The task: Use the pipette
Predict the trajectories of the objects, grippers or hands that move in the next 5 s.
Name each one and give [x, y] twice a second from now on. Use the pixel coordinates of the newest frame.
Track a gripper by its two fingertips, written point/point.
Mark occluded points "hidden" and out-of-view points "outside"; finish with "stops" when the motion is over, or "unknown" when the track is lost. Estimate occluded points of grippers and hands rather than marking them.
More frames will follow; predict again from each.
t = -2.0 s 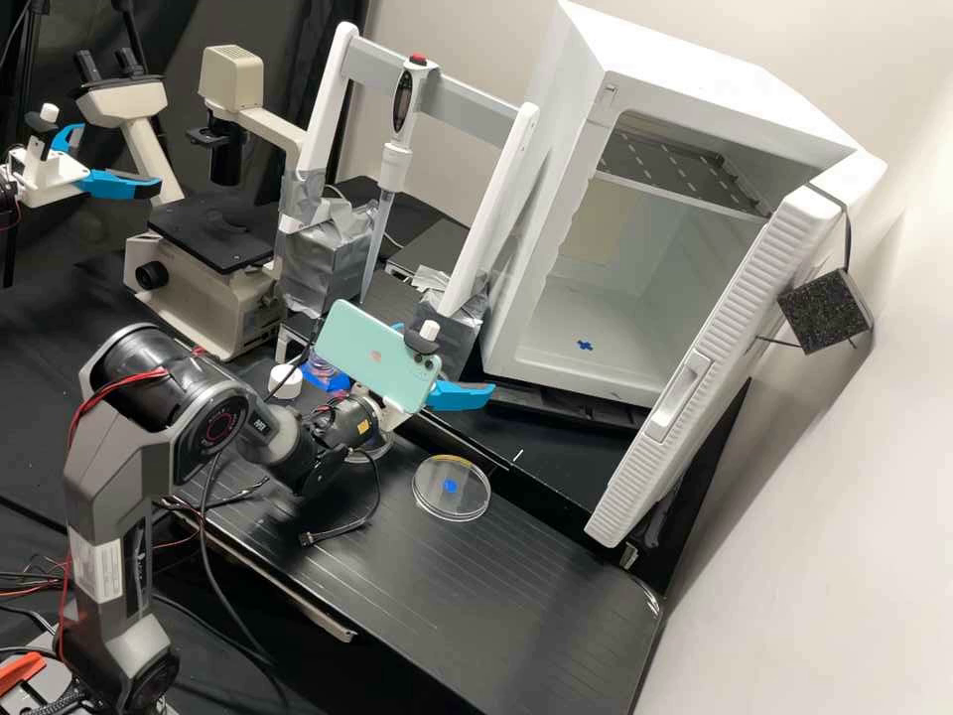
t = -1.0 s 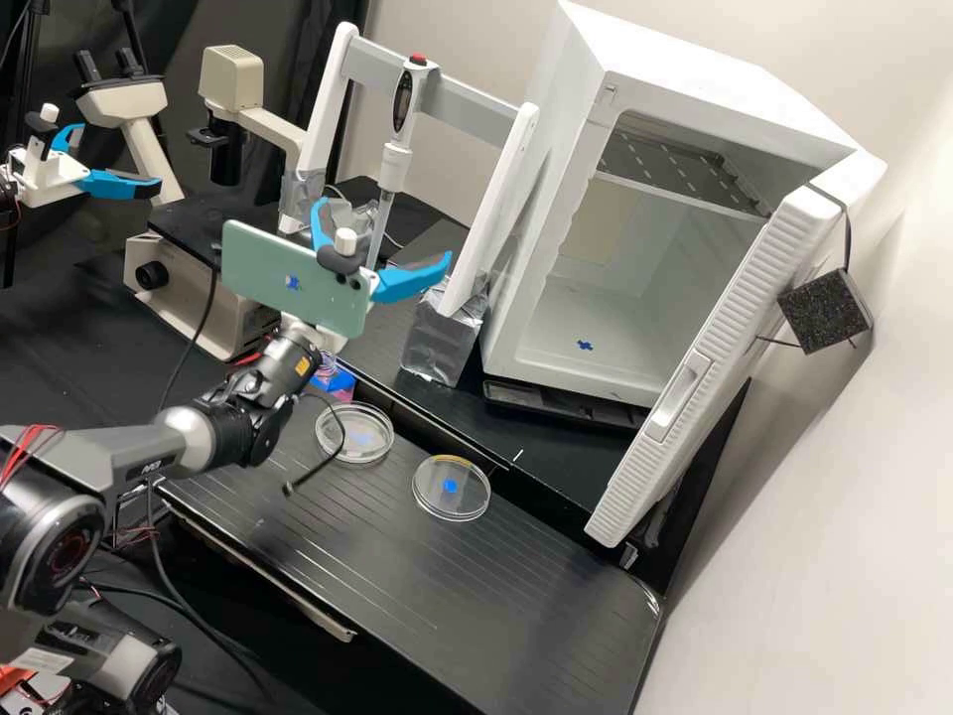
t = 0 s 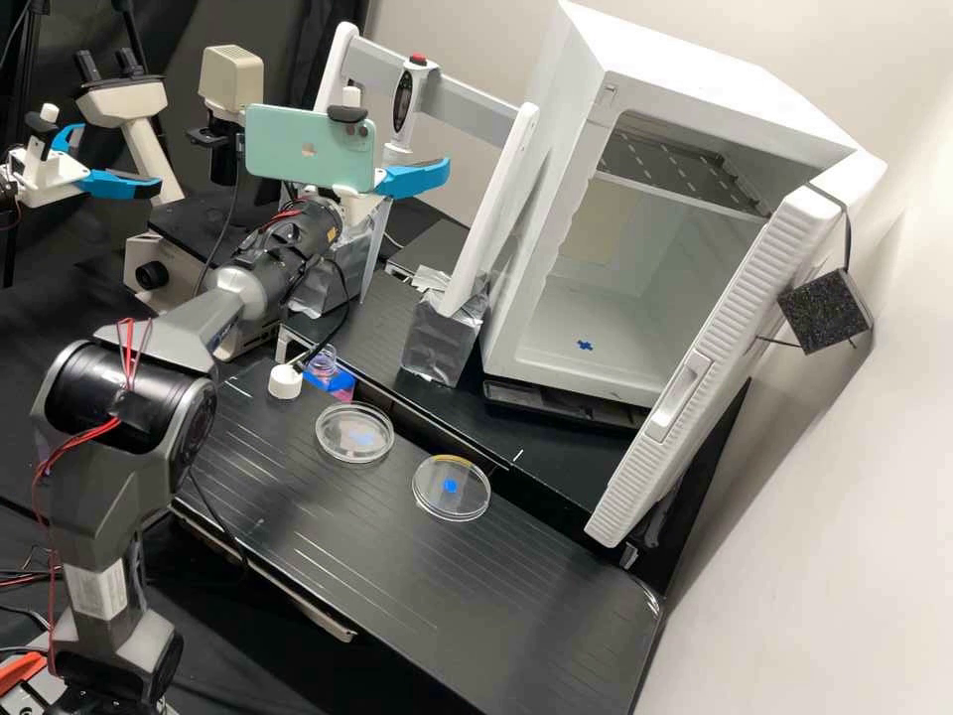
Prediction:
white pipette with red button: [393, 170] [393, 170] [393, 170] [393, 170] [393, 170] [395, 168] [395, 168] [396, 167] [400, 154] [416, 147] [404, 165]
robot's right gripper: [445, 167]/[339, 143] [427, 164]/[406, 158] [424, 164]/[402, 158] [420, 158]/[399, 151] [419, 162]/[398, 155] [419, 163]/[397, 156] [417, 164]/[396, 157] [418, 163]/[396, 155] [424, 148]/[402, 141] [437, 145]/[415, 135] [428, 162]/[404, 149]

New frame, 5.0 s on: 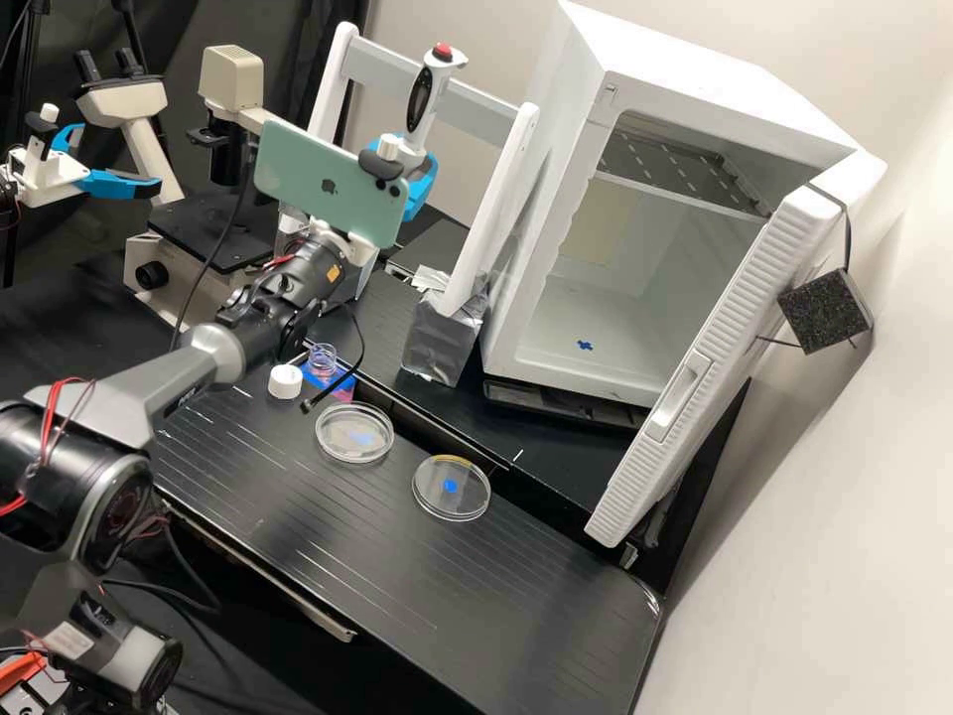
white pipette with red button: [404, 165] [371, 220] [347, 225] [360, 238] [357, 250] [343, 276] [334, 292] [335, 286] [345, 271] [368, 278] [396, 304]
robot's right gripper: [428, 162]/[404, 149] [396, 213]/[374, 201] [372, 217]/[349, 206] [386, 227]/[364, 216] [383, 240]/[361, 229] [369, 267]/[348, 256] [354, 287]/[333, 278] [356, 289]/[335, 279] [367, 257]/[345, 246] [389, 245]/[366, 230] [432, 303]/[409, 283]

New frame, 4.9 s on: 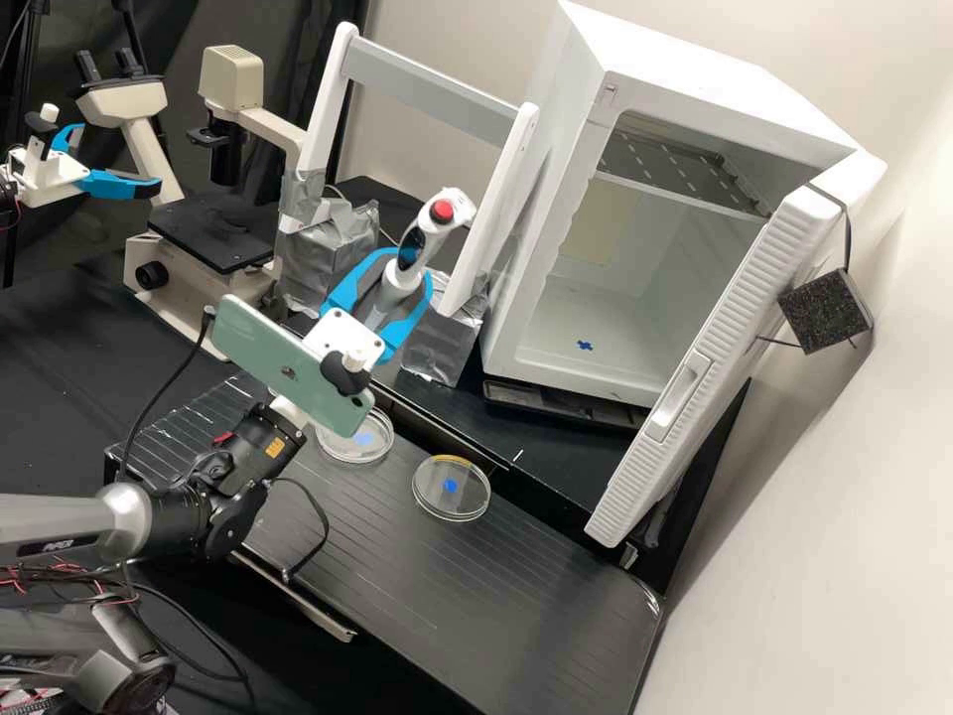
white pipette with red button: [393, 296] [407, 335] [413, 354] [381, 275] [343, 164] [371, 157] [398, 150] [398, 155] [392, 162] [386, 170] [387, 171]
robot's right gripper: [421, 284]/[397, 265] [449, 356]/[428, 334] [455, 366]/[434, 343] [388, 247]/[360, 234] [377, 144]/[350, 138] [404, 122]/[379, 115] [433, 138]/[411, 130] [419, 133]/[396, 125] [411, 149]/[389, 141] [416, 164]/[370, 146] [444, 181]/[338, 141]

